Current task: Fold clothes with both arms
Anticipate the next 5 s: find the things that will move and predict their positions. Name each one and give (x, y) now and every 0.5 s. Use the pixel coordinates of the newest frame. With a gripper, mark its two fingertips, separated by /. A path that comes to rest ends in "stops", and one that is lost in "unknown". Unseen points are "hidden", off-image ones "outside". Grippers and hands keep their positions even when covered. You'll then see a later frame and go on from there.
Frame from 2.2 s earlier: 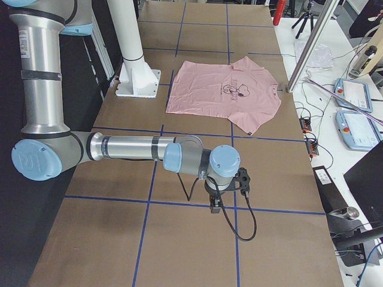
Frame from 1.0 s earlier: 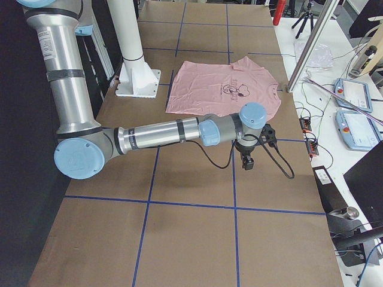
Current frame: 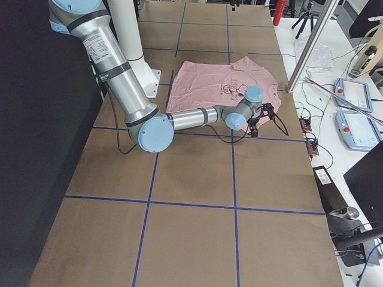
robot's left gripper: (238, 8)/(233, 12) (239, 9)/(235, 13) (239, 8)/(235, 13) (239, 8)/(235, 13) (239, 8)/(235, 13) (239, 8)/(235, 13) (239, 8)/(235, 12) (239, 8)/(235, 12) (239, 8)/(235, 12) (240, 8)/(237, 12) (242, 24)/(242, 29)
robot's right gripper: (249, 123)/(253, 136) (247, 125)/(251, 138) (248, 127)/(251, 139) (249, 130)/(251, 137) (252, 127)/(252, 127) (248, 105)/(248, 106) (249, 93)/(249, 94) (252, 94)/(252, 94) (253, 91)/(254, 92) (252, 87)/(254, 95) (243, 84)/(243, 95)

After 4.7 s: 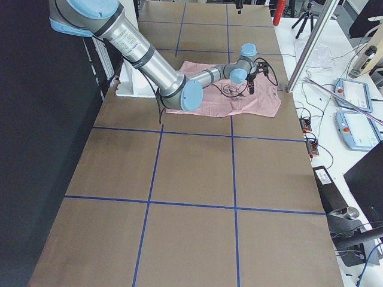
robot's left gripper: (241, 10)/(239, 15) (242, 32)/(243, 37) (246, 47)/(247, 53) (245, 53)/(246, 59) (245, 56)/(246, 62) (246, 58)/(246, 61) (248, 60)/(248, 60) (250, 65)/(250, 65) (247, 74)/(248, 75) (245, 73)/(247, 78) (233, 63)/(234, 68)
robot's right gripper: (249, 83)/(251, 94) (240, 88)/(240, 99) (239, 100)/(240, 112) (241, 104)/(242, 116) (242, 105)/(243, 118) (242, 105)/(243, 118) (242, 106)/(243, 119) (241, 108)/(242, 121) (241, 109)/(241, 121) (240, 107)/(241, 120) (226, 106)/(226, 119)

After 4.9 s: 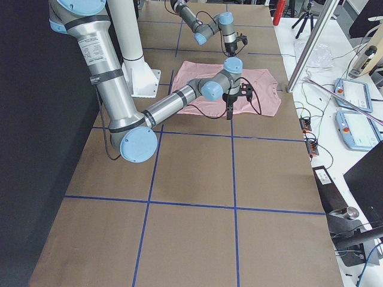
robot's left gripper: (234, 65)/(236, 70) (218, 48)/(219, 53) (212, 43)/(211, 48) (211, 43)/(211, 48) (211, 44)/(211, 49) (210, 44)/(210, 49) (210, 44)/(210, 49) (209, 45)/(209, 50) (201, 49)/(203, 54) (182, 59)/(185, 65) (180, 60)/(183, 66)
robot's right gripper: (228, 106)/(229, 119) (205, 102)/(203, 116) (186, 101)/(183, 114) (173, 105)/(171, 117) (170, 106)/(168, 117) (169, 106)/(167, 117) (169, 110)/(168, 115) (169, 112)/(169, 112) (170, 107)/(170, 107) (171, 103)/(171, 103) (172, 102)/(172, 102)

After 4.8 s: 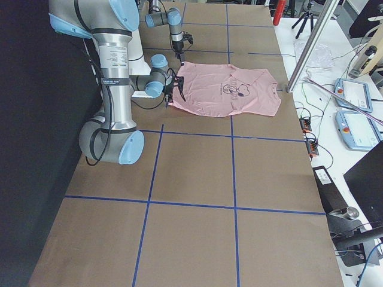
robot's left gripper: (179, 60)/(183, 66) (181, 59)/(183, 66) (183, 60)/(182, 67) (184, 60)/(183, 67) (184, 60)/(183, 67) (184, 61)/(183, 67) (184, 62)/(183, 68) (184, 65)/(183, 67) (183, 64)/(183, 65) (179, 59)/(179, 59) (174, 52)/(174, 52)
robot's right gripper: (172, 102)/(172, 102) (172, 102)/(172, 102) (172, 102)/(172, 102) (172, 102)/(172, 102) (172, 102)/(172, 102) (172, 102)/(172, 102) (172, 102)/(172, 102) (172, 101)/(172, 101) (173, 101)/(173, 101) (170, 96)/(170, 96) (159, 92)/(159, 92)

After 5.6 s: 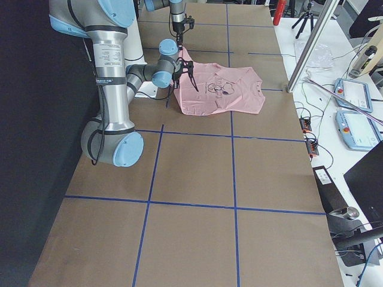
pink printed T-shirt: (218, 87) (223, 87) (229, 87) (234, 87) stops
robot's left gripper: (181, 51)/(181, 51) (204, 54)/(204, 54) (226, 57)/(226, 57) (236, 56)/(236, 57) (239, 59)/(239, 59) (240, 60)/(240, 60) (240, 60)/(240, 61) (240, 55)/(243, 61) stops
robot's right gripper: (178, 87)/(178, 87) (210, 95)/(210, 96) (230, 101)/(230, 101) (247, 102)/(247, 103) (260, 105)/(260, 105) (261, 103)/(261, 104) (260, 103)/(260, 104) (258, 95)/(258, 106) (235, 96)/(232, 108) (213, 100)/(210, 112) (212, 106)/(209, 117)

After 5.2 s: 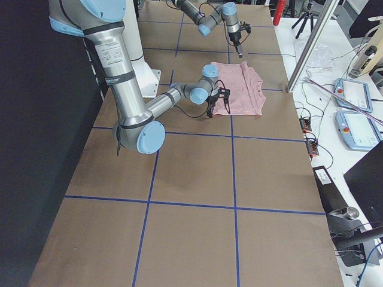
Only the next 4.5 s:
pink printed T-shirt: (236, 88) (236, 88) (235, 89) (213, 98) (195, 104) (186, 105) stops
robot's left gripper: (238, 53)/(241, 58) (237, 53)/(240, 58) (237, 52)/(240, 57) (236, 49)/(238, 54) (234, 48)/(236, 53) (222, 56)/(224, 61) (199, 71)/(202, 76) (196, 73)/(200, 79) (198, 75)/(200, 79) (199, 76)/(200, 77)
robot's right gripper: (213, 106)/(210, 117) (213, 110)/(212, 115) (212, 113)/(212, 113) (185, 112)/(185, 112) (147, 105)/(147, 105) (159, 85)/(156, 93) (177, 72)/(173, 85) (181, 71)/(177, 84) stops

